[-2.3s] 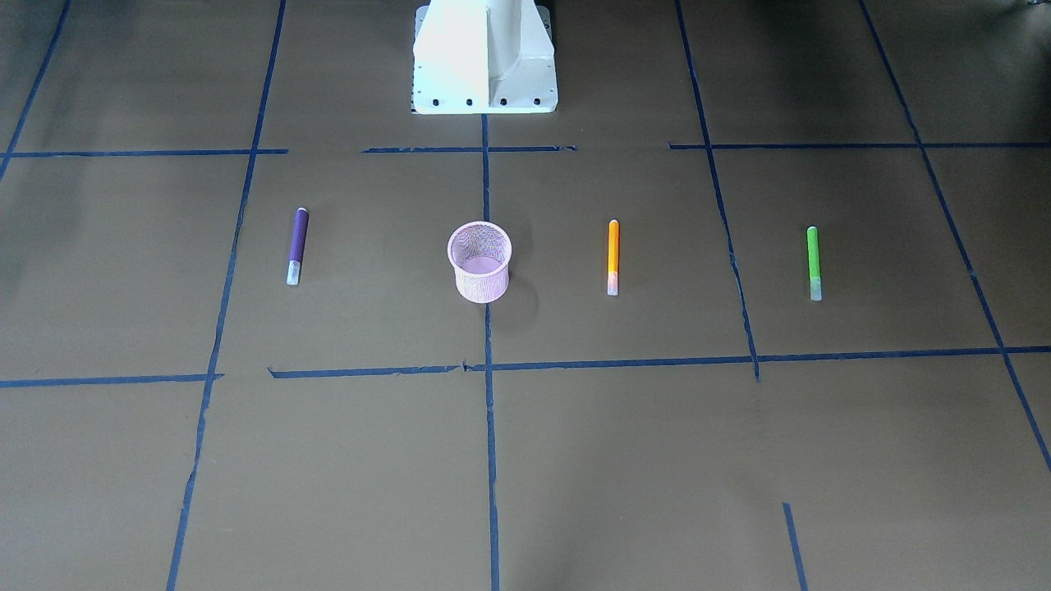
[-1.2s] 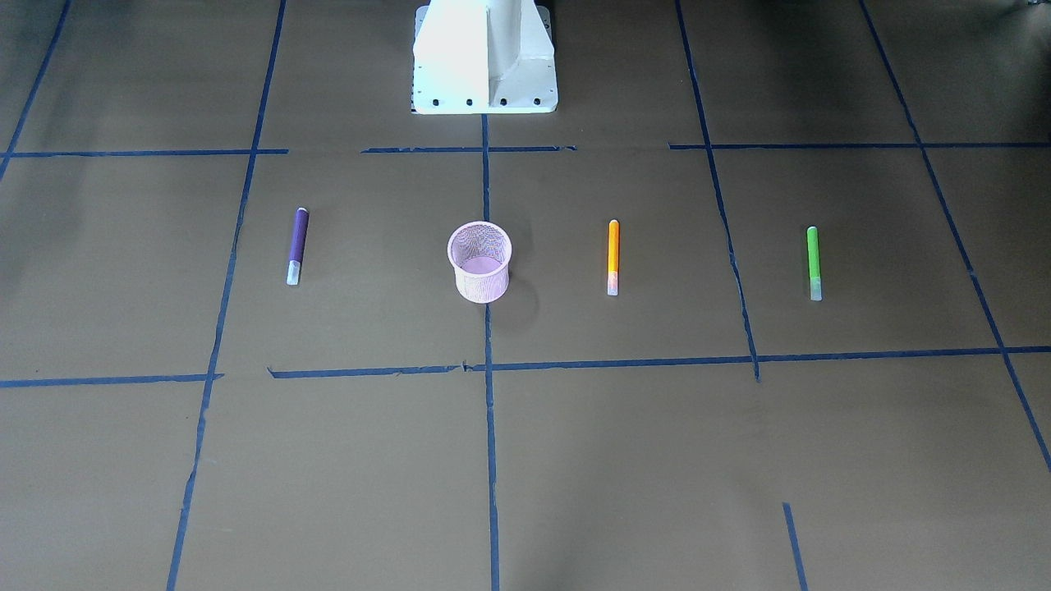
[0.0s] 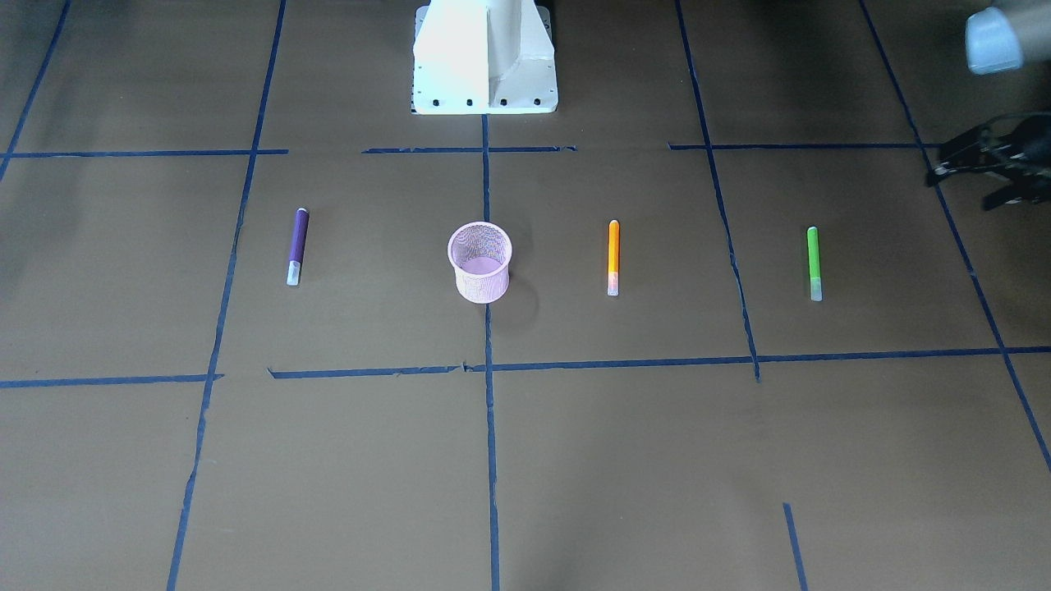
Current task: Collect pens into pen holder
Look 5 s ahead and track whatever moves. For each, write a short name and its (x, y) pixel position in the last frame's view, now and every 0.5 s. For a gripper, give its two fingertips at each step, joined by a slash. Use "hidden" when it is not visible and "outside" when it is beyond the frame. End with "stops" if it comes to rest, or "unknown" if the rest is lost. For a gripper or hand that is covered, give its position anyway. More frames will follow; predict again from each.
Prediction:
green highlighter pen: (813, 263) (813, 263) (813, 263) (813, 263) (809, 262) (805, 261) (748, 243) (661, 214) (545, 184) (489, 205) (474, 242)
robot's left gripper: (982, 204)/(929, 182) (892, 254)/(837, 239) (852, 278)/(802, 264) (830, 274)/(798, 265) (825, 273)/(799, 266) (813, 270)/(803, 267) (771, 263)/(761, 258) (660, 229)/(648, 223) (543, 207)/(531, 200) (472, 217)/(459, 211) (475, 250)/(463, 245)

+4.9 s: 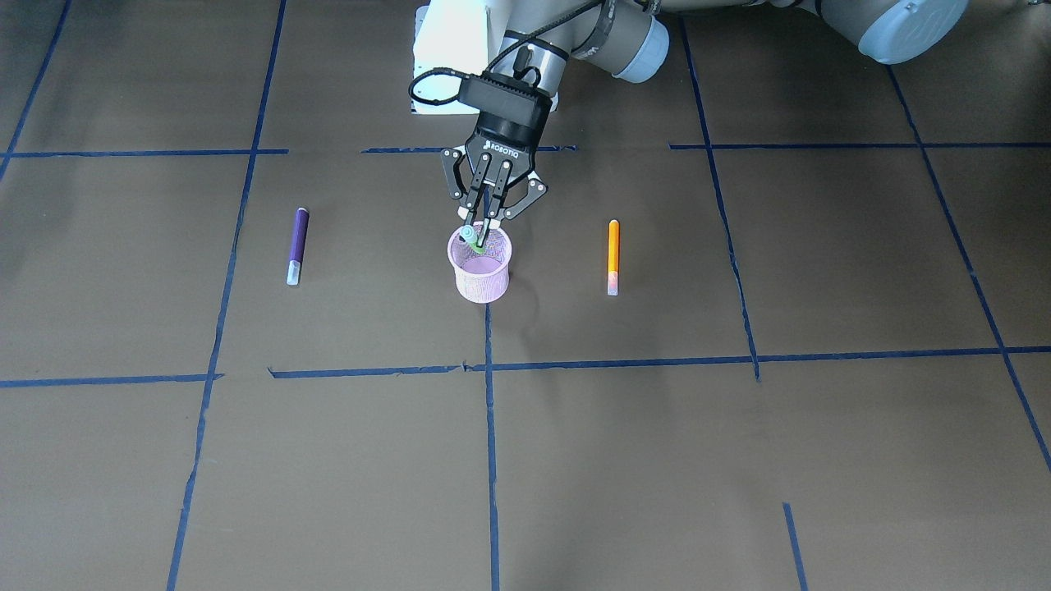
robot's left gripper: (477, 247)/(464, 243) (470, 245)/(458, 240) (481, 243)/(445, 227) (490, 223)/(427, 195) (561, 258)/(494, 233) (673, 297)/(610, 274) (737, 290)/(677, 270) (789, 278)/(729, 269) (812, 265)/(751, 260) stops

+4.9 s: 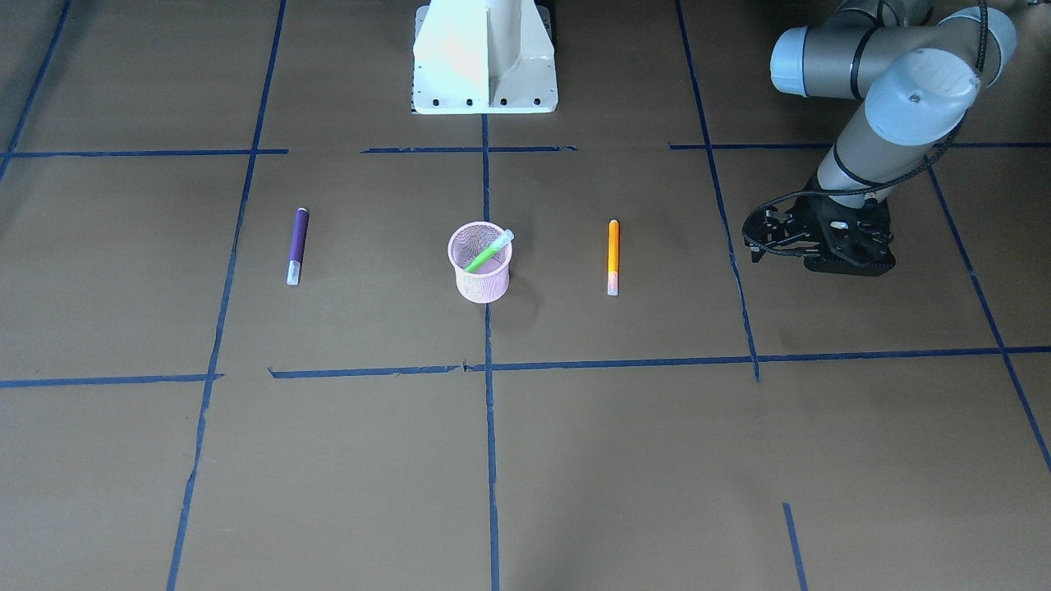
yellow highlighter pen: hidden hidden hidden hidden (86, 266) (250, 241) (363, 216) (428, 203) (446, 219) (471, 240) (491, 258)
robot's right gripper: outside outside outside outside (103, 284)/(93, 287) (260, 256)/(250, 260) (385, 222)/(374, 228) (439, 199)/(427, 203) (461, 220)/(449, 223) (478, 241)/(463, 244) (517, 208)/(458, 225)

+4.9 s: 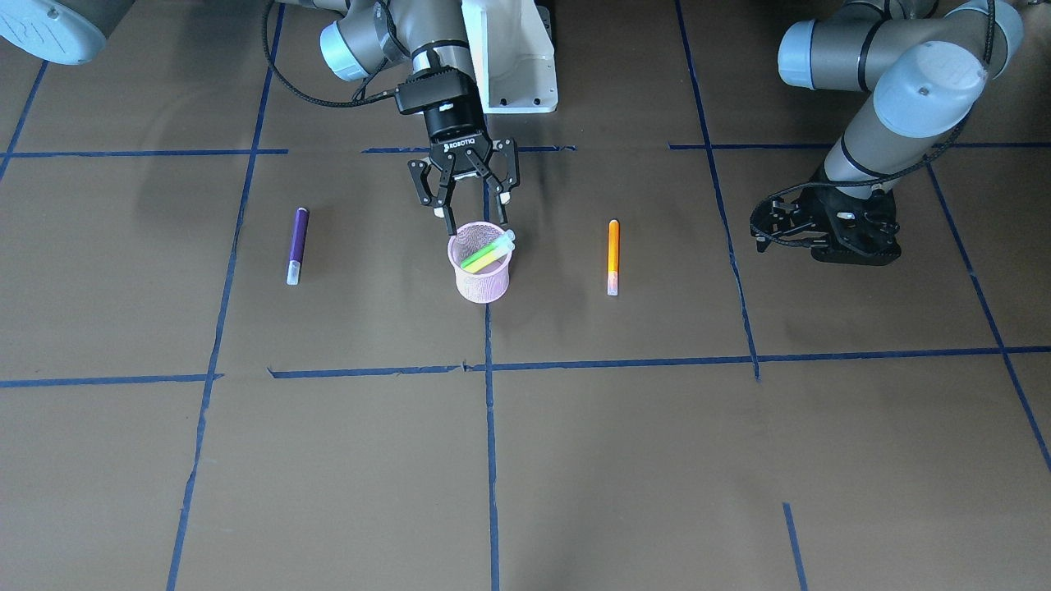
orange highlighter pen: (613, 258) (613, 258) (613, 258) (613, 258) (613, 258) (613, 258) (613, 258) (613, 258) (613, 258) (602, 249) (560, 234)
robot's left gripper: (823, 252)/(761, 247) (773, 246)/(713, 235) (691, 234)/(634, 222) (651, 243)/(595, 236) (634, 255)/(583, 253) (628, 260)/(591, 260) (628, 263)/(594, 263) (623, 266)/(600, 266) (616, 266)/(606, 266) (604, 259)/(594, 258) (571, 245)/(560, 243)
robot's right gripper: (505, 227)/(461, 237) (499, 179)/(433, 202) (390, 186)/(327, 207) (262, 208)/(204, 219) (125, 221)/(67, 230) (46, 219)/outside (0, 207)/outside outside stops

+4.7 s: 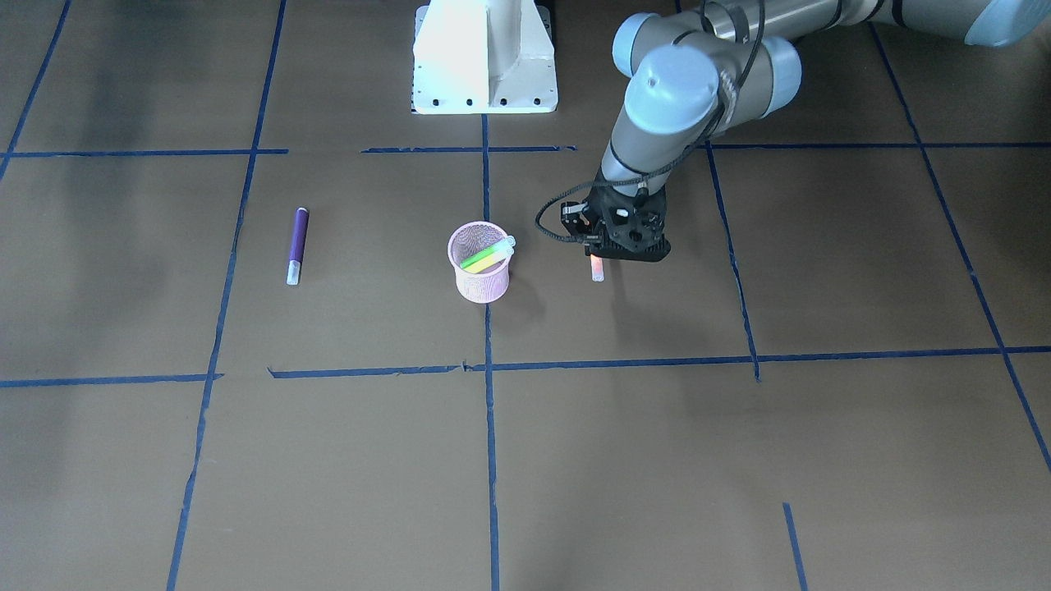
orange highlighter pen: (596, 243) (537, 228) (493, 225) (481, 246) (482, 256) (491, 261) stops
robot's left gripper: (599, 253)/(588, 252) (536, 237)/(524, 234) (497, 237)/(484, 234) (478, 259)/(466, 256) (492, 257)/(450, 247) (507, 249)/(441, 225) (609, 273)/(547, 250) (699, 263)/(641, 244) (728, 241)/(672, 223) (730, 241)/(674, 223) (752, 243)/(693, 232)
robot's right gripper: outside outside outside outside outside outside (87, 211)/(22, 217) (242, 226)/(185, 226) (338, 244)/(285, 239) (342, 258)/(292, 251) (334, 263)/(296, 257)

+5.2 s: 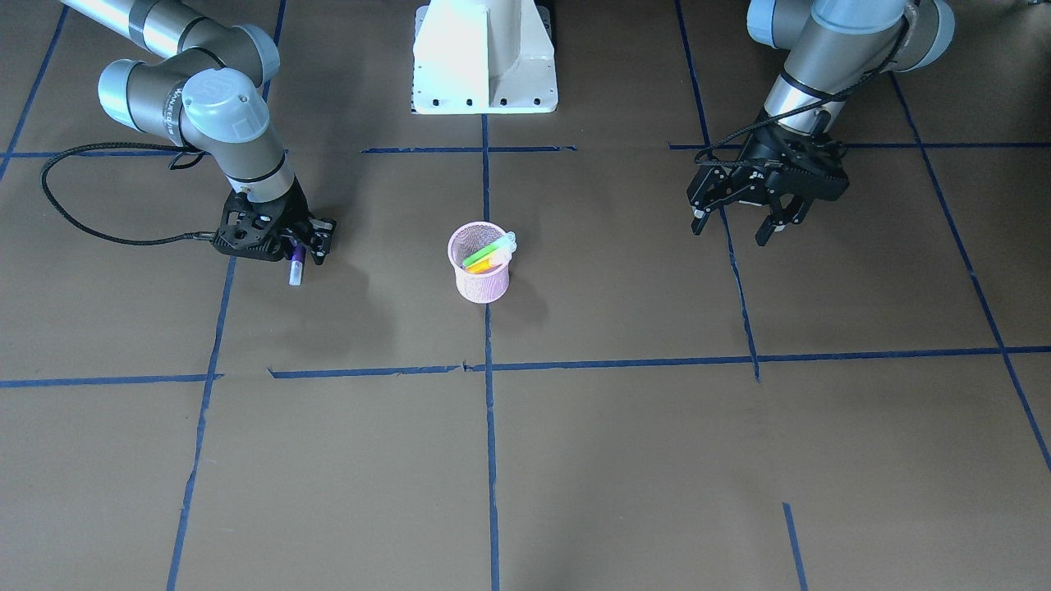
purple highlighter pen: (299, 246) (316, 241) (334, 236) (351, 232) (416, 212) (440, 218) (459, 232) (473, 247) (484, 254) stops
robot's left gripper: (755, 243)/(696, 233) (758, 243)/(699, 234) (763, 244)/(703, 234) (821, 249)/(758, 238) (893, 242)/(828, 231) (930, 226)/(865, 214) (931, 223)/(868, 211) (930, 224)/(867, 212) (930, 224)/(866, 212) (941, 225)/(877, 212) (979, 228)/(915, 212)
robot's right gripper: (327, 264)/(300, 260) (316, 263)/(306, 261) (319, 259)/(309, 258) (359, 242)/(348, 241) (424, 220)/(413, 220) (455, 217)/(443, 218) (459, 246)/(447, 246) (473, 248)/(461, 248) (489, 234)/(445, 236) (460, 214)/(392, 222) (353, 246)/(283, 252)

